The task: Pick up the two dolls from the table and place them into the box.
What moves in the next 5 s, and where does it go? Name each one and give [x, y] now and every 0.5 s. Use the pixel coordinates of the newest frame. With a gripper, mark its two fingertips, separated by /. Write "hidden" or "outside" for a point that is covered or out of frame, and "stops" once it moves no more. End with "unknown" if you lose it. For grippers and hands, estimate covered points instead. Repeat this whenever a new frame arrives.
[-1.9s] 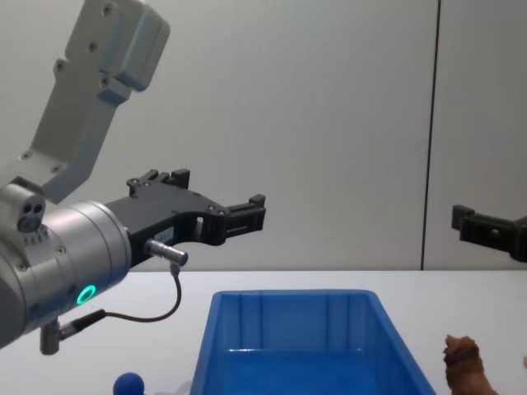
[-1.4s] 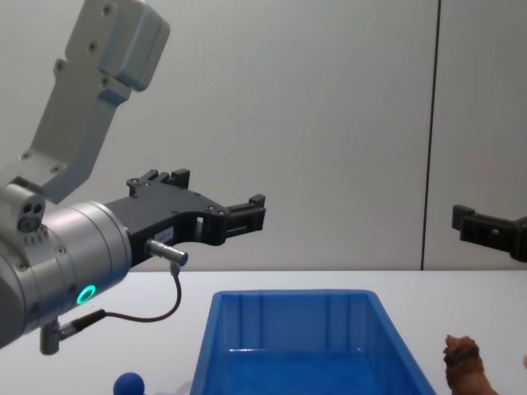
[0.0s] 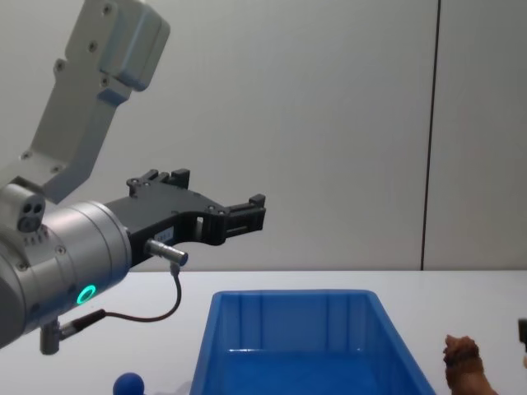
pink toy pig: [525, 364] [525, 363] [525, 363] [524, 349] [518, 286] [445, 253] [371, 299] [297, 344] [268, 362] stops
robot's right gripper: [522, 332]/outside outside outside outside [503, 298]/outside [426, 259]/[451, 256] [327, 250]/[370, 243] [306, 251]/[367, 243] [364, 271]/[428, 264] [423, 302]/[492, 294] [443, 344]/[515, 334]

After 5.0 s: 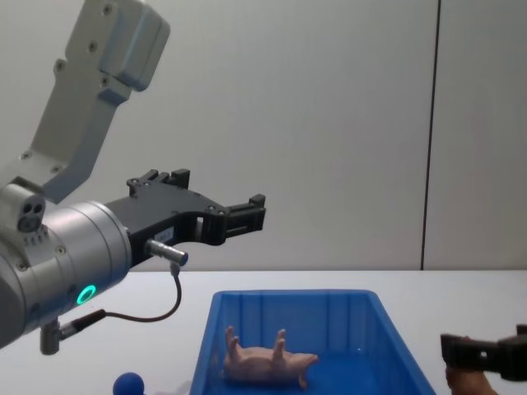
brown toy lion: [470, 381] [470, 381] [473, 381] [464, 342] [436, 278] [353, 302] [290, 391] stops
robot's left gripper: [186, 179]/[256, 204] [186, 179]/[256, 204] [186, 179]/[256, 204] [186, 179]/[256, 204] [186, 179]/[256, 204] [186, 179]/[256, 204] [186, 179]/[256, 204] [186, 179]/[256, 204] [186, 179]/[256, 205] [158, 198]/[228, 223] [106, 250]/[176, 274]
robot's right gripper: [443, 344]/[515, 334] [438, 393]/[507, 383] outside [477, 384]/[499, 380] [437, 305]/[458, 299] [356, 265]/[385, 256] [314, 270]/[373, 251] [369, 280]/[439, 263] [446, 286]/[522, 274] [479, 289]/outside [489, 290]/outside

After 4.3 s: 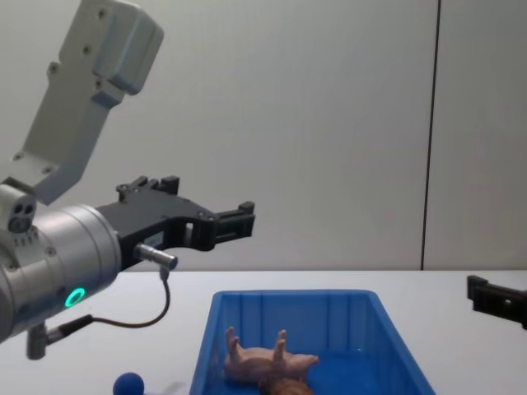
blue rounded toy: [129, 393] [129, 393] [129, 393] hidden [129, 393] [137, 379] [150, 356] [162, 332] [214, 298] [245, 382] [251, 388]
robot's left gripper: [173, 187]/[243, 212] [127, 227]/[197, 251] [85, 290]/[154, 314] [80, 343]/[147, 366] [103, 368]/[159, 388] [116, 383]/[140, 392] [123, 375]/[138, 381] [154, 318]/[165, 322] [216, 252]/[222, 256] [262, 227]/[299, 245] [268, 216]/[333, 246]
robot's right gripper: [471, 288]/outside [487, 290]/outside [491, 291]/outside stops

